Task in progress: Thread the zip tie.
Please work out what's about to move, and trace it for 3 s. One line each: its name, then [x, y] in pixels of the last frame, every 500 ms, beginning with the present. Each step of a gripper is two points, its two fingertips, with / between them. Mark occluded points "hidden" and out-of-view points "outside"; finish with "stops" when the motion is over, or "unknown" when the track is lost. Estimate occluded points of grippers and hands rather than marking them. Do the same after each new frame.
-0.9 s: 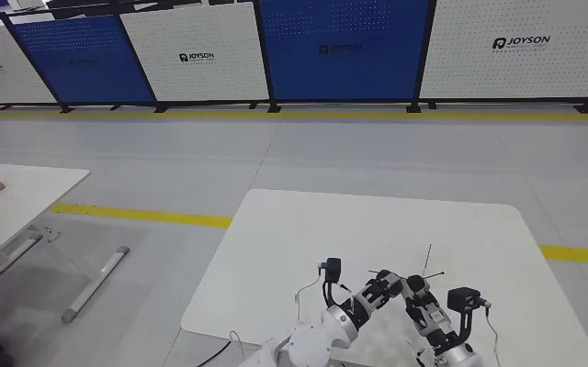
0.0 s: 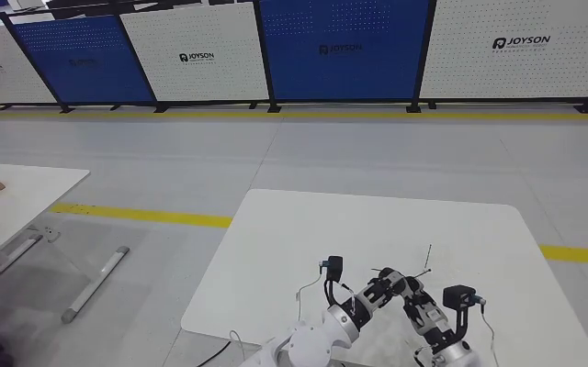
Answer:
black zip tie: [401, 275] [402, 276] [399, 274] [397, 272] [395, 270] [387, 268] [369, 265]
robot's left gripper: [401, 270]/[401, 270] [403, 270]/[403, 270] [404, 269]/[404, 269] [406, 269]/[406, 269] [407, 270]/[407, 270] [385, 260]/[385, 260] [360, 257]/[360, 257]
robot's right gripper: [399, 278]/[399, 278] [397, 280]/[397, 280] [395, 280]/[396, 280] [397, 280]/[398, 280] [396, 281]/[397, 281] [414, 278]/[436, 277] [504, 272]/[510, 283]

